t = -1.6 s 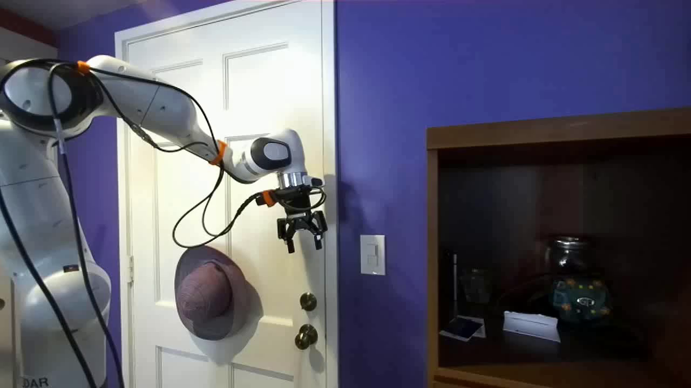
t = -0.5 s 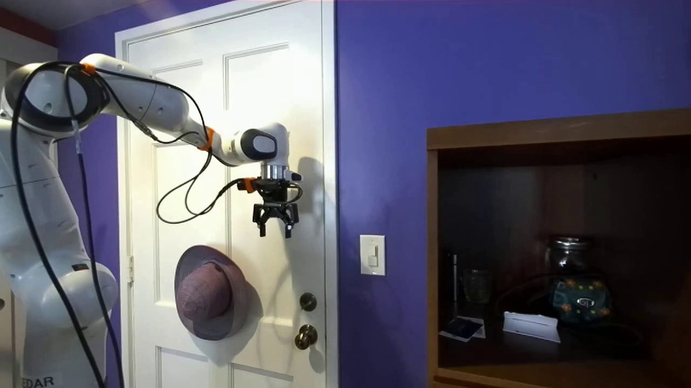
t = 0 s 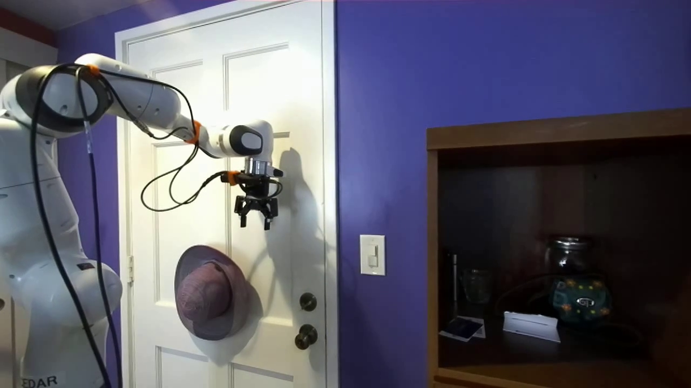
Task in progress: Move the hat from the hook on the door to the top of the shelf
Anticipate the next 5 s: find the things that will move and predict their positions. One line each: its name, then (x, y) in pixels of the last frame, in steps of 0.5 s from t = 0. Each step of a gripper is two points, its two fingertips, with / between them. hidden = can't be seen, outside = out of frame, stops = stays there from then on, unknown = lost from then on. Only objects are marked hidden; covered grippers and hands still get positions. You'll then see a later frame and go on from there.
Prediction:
gripper: (267, 229)/(245, 227) (267, 229)/(245, 227) (247, 233)/(225, 230) (232, 249)/(211, 245) (231, 257)/(211, 253) (226, 260)/(206, 255) (216, 265)/(196, 260) (214, 271)/(199, 267) (209, 266)/(206, 265) (209, 262)/(209, 262) (214, 259)/(206, 258)

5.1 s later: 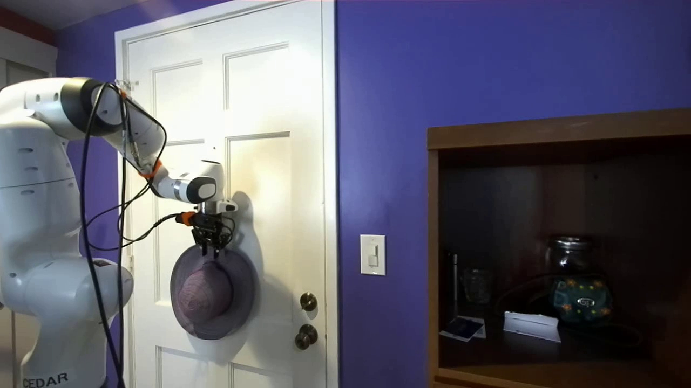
gripper: (216, 256)/(206, 254) (215, 250)/(194, 245) (210, 261)/(190, 256) (218, 267)/(198, 262) (221, 270)/(202, 264) (218, 272)/(205, 268) (212, 271)/(210, 271) (211, 270)/(209, 269) (211, 270)/(209, 269) (211, 268)/(209, 268) (212, 260)/(211, 260)

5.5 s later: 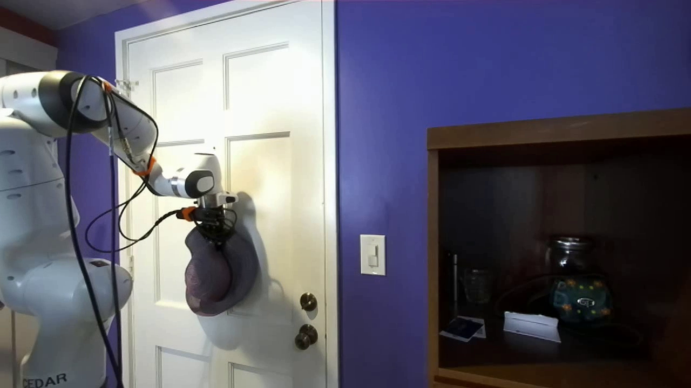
purple sun hat: (220, 271) (228, 258) (227, 246) (230, 242) (233, 238) (233, 238) (231, 239) (233, 236) (245, 224) (247, 224) (275, 197)
gripper: (218, 249)/(217, 249) (225, 237)/(224, 237) (228, 225)/(227, 224) (229, 225)/(228, 224) (245, 219)/(244, 218) (243, 220)/(242, 219) (238, 222)/(237, 222) (235, 214)/(235, 214) (248, 201)/(247, 201) (250, 201)/(249, 201) (274, 176)/(274, 176)

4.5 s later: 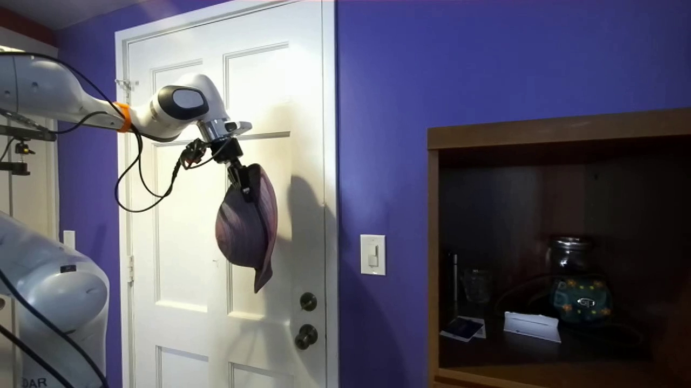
purple sun hat: (247, 224) (277, 195) (298, 175) (309, 164) (337, 129) (356, 109) (366, 105) (385, 94) (404, 83) (413, 82) (425, 86)
gripper: (251, 201)/(250, 201) (276, 173)/(276, 174) (299, 146)/(299, 146) (303, 142)/(303, 143) (330, 93)/(330, 94) (344, 80)/(344, 80) (357, 73)/(357, 74) (387, 66)/(387, 66) (413, 58)/(414, 57) (433, 62)/(434, 61) (439, 68)/(440, 66)

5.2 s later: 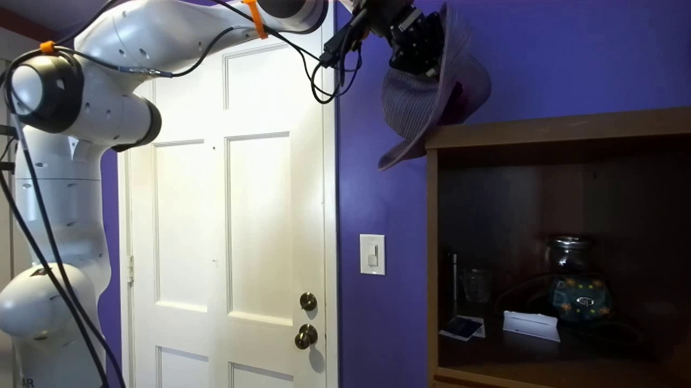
purple sun hat: (432, 88) (470, 84) (509, 79) (538, 77) (522, 84) (521, 87) (508, 83) (514, 87) (516, 95) stops
gripper: (449, 81)/(451, 79) (469, 93)/(472, 90) (498, 87)/(501, 83) (505, 92)/(508, 88) (490, 100)/(493, 97) (481, 107)/(497, 89) (460, 97)/(488, 61) (471, 98)/(505, 58) (475, 103)/(520, 63) (462, 83)/(504, 43) (418, 72)/(455, 38)

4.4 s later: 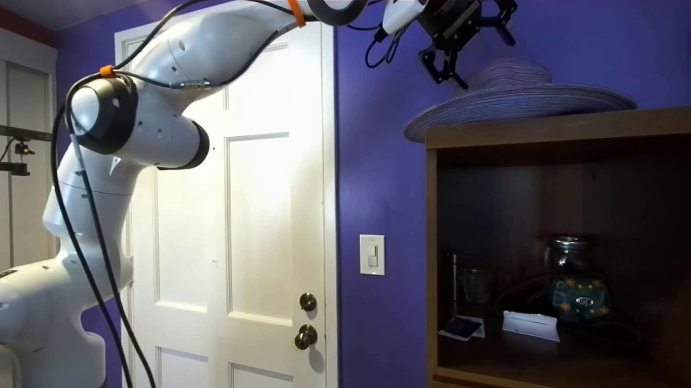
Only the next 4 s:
gripper: (466, 86)/(509, 46) (426, 75)/(464, 41) (404, 55)/(435, 27) (379, 71)/(403, 58) (372, 68)/(385, 67) (376, 50)/(379, 64) (393, 25)/(386, 45) stops

